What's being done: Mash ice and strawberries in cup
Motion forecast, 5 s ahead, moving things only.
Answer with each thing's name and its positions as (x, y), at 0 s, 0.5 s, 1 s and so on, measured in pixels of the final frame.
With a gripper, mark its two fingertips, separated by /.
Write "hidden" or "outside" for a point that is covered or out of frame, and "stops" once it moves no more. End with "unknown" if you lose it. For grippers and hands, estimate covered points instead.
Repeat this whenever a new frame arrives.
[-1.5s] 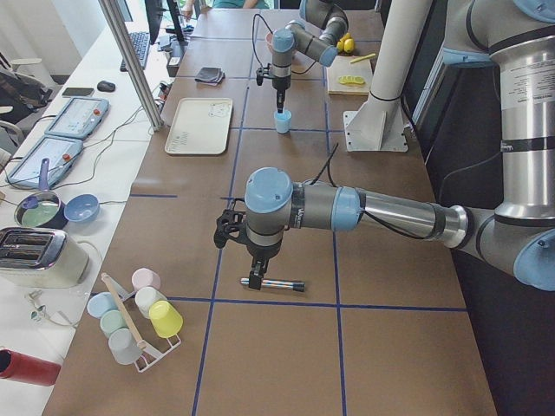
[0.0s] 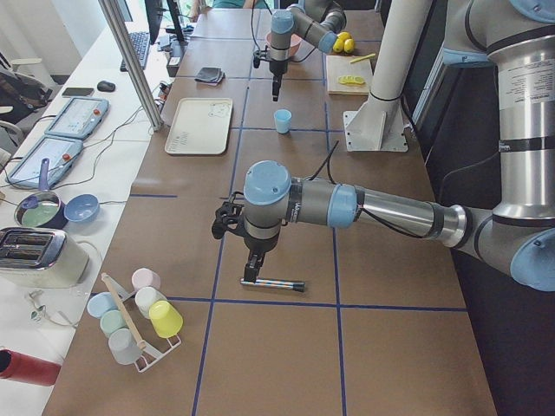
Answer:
robot's left gripper: (253, 278)/(263, 248) (251, 251)/(258, 224) (258, 232)/(262, 208) (266, 226)/(267, 204) (272, 233)/(272, 212) (276, 240)/(277, 220) (276, 241)/(277, 223) (276, 239)/(277, 222) (275, 237)/(276, 221) (275, 237)/(276, 221) (274, 234)/(275, 225)
robot's right gripper: (277, 103)/(279, 91) (268, 84)/(270, 73) (258, 54)/(258, 44) (255, 26)/(253, 17) (257, 11)/(254, 3) stops

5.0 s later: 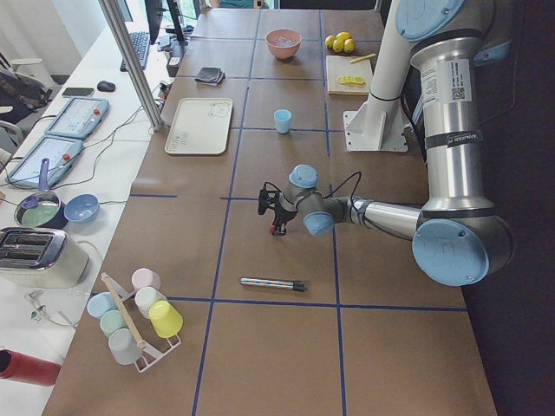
red strawberry: (274, 231) (271, 206) (268, 182) (275, 150) (285, 117) (283, 109) hidden hidden hidden hidden hidden
robot's left gripper: (274, 234)/(275, 225) (273, 231)/(273, 223) (271, 198)/(271, 191) (272, 141)/(272, 135) (286, 115)/(286, 110) (284, 110)/(283, 105) (281, 112)/(280, 107) (282, 114)/(280, 103) (279, 114)/(278, 100) (269, 127)/(270, 113) (254, 144)/(258, 129)
robot's right gripper: (260, 8)/(257, 1) (260, 8)/(257, 1) (260, 8)/(258, 1) (264, 4)/outside (267, 2)/outside (268, 2)/outside (267, 2)/outside (267, 2)/outside (267, 2)/outside (268, 4)/outside (272, 7)/(269, 1)

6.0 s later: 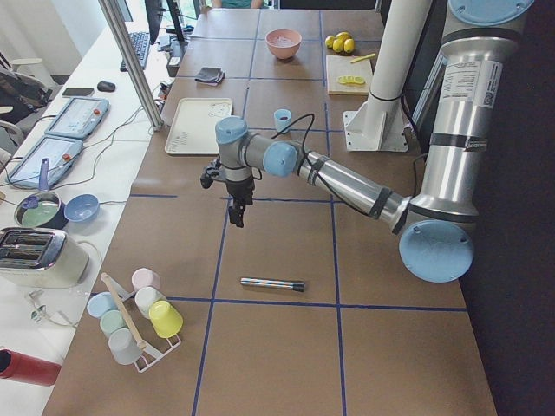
steel muddler with black tip: (273, 284) (273, 284) (273, 284) (273, 284) (273, 284) (273, 284) (272, 276) (270, 256) (266, 229) (260, 192) (255, 152)
robot's left gripper: (241, 235)/(250, 214) (243, 274)/(248, 250) (246, 289)/(248, 264) (252, 292)/(253, 268) (257, 294)/(258, 269) (258, 294)/(259, 272) (258, 287)/(259, 278) (258, 275)/(258, 268) (248, 221)/(250, 213) (224, 171)/(227, 164) (219, 118)/(222, 111)

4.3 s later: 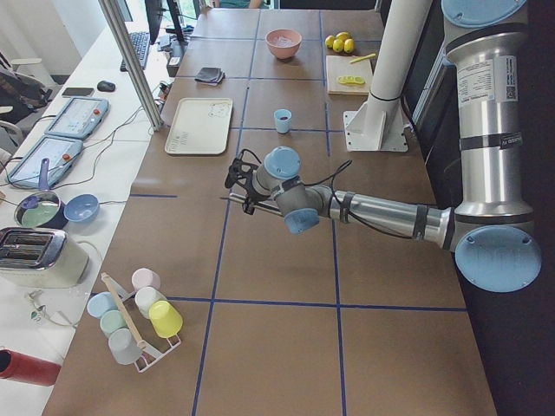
steel muddler with black tip: (261, 205) (257, 165) (252, 124) (251, 92) (260, 93) (270, 94) (278, 95) (277, 96) (275, 97) (274, 99) (275, 102)
robot's left gripper: (234, 185)/(237, 178) (218, 134)/(222, 127) (225, 97)/(229, 90) (240, 86)/(244, 80) (265, 85)/(268, 80) (271, 87)/(274, 82) (270, 86)/(273, 81) (268, 82)/(272, 77) (267, 86)/(271, 82) (266, 90)/(269, 86) (267, 93)/(271, 89)

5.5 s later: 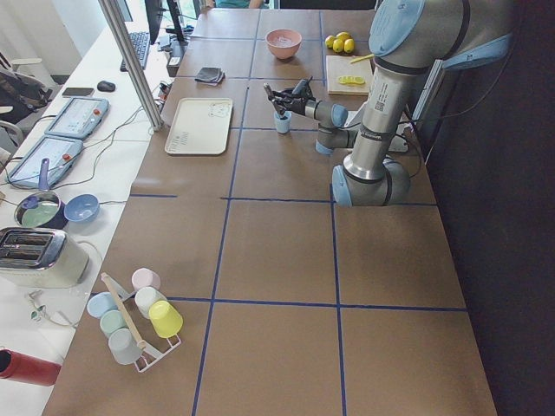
steel muddler with black tip: (276, 105) (276, 97) (277, 90) (273, 93) (265, 107) (256, 122) (249, 150) (258, 185) (268, 216) (268, 241) (269, 266)
robot's left gripper: (268, 97)/(272, 93) (269, 96)/(272, 92) (270, 81)/(273, 76) (271, 61)/(275, 56) (260, 75)/(264, 69) (244, 112)/(248, 105) (232, 146)/(234, 139) (242, 186)/(243, 178) (255, 219)/(255, 212) (259, 252)/(259, 244) (256, 269)/(257, 261)

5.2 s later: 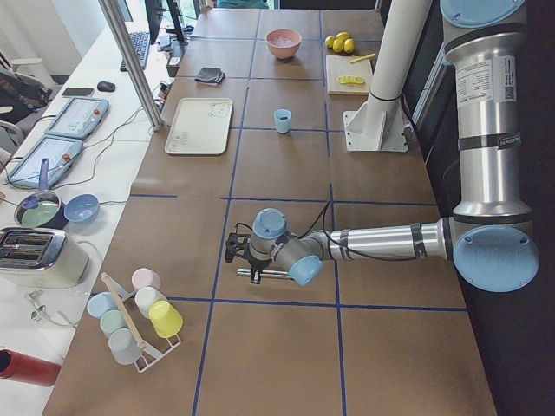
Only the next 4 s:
steel muddler with black tip: (269, 275) (266, 281) (265, 286) stops
robot's left gripper: (254, 276)/(255, 269) (251, 287)/(252, 280) (249, 289)/(250, 282) (249, 288)/(250, 281) (250, 290)/(251, 282) (250, 295)/(253, 276) (251, 292)/(255, 268) (251, 293)/(257, 267) (233, 299)/(243, 272)

